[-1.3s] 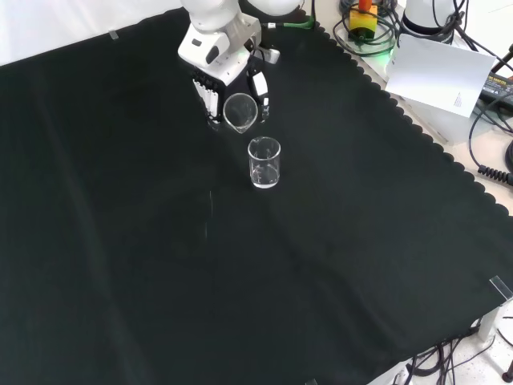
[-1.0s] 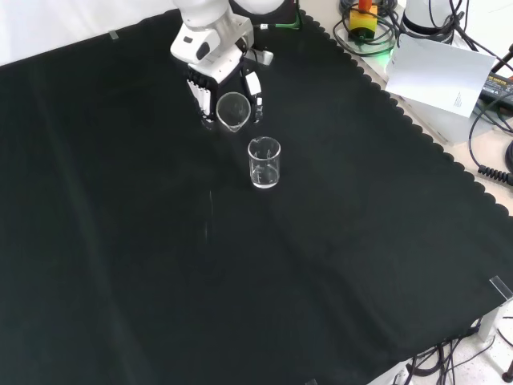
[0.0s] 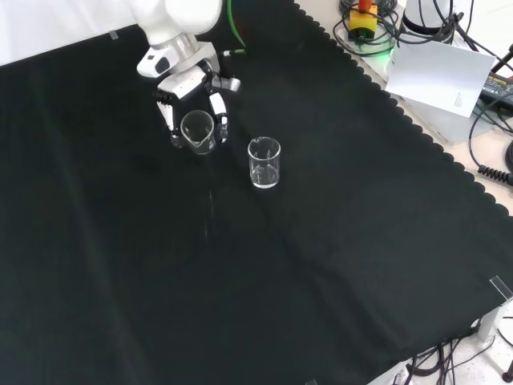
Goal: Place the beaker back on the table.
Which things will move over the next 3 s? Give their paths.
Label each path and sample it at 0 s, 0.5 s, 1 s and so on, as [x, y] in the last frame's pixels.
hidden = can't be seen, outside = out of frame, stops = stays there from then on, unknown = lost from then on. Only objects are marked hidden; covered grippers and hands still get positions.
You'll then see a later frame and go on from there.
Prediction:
clear glass beaker: [199, 132] [193, 140] [190, 148] [191, 151] [189, 153] [187, 154] [185, 154]
robot's hand: [205, 146] [198, 157] [195, 159] [195, 162] [197, 163] [191, 163] [184, 153]

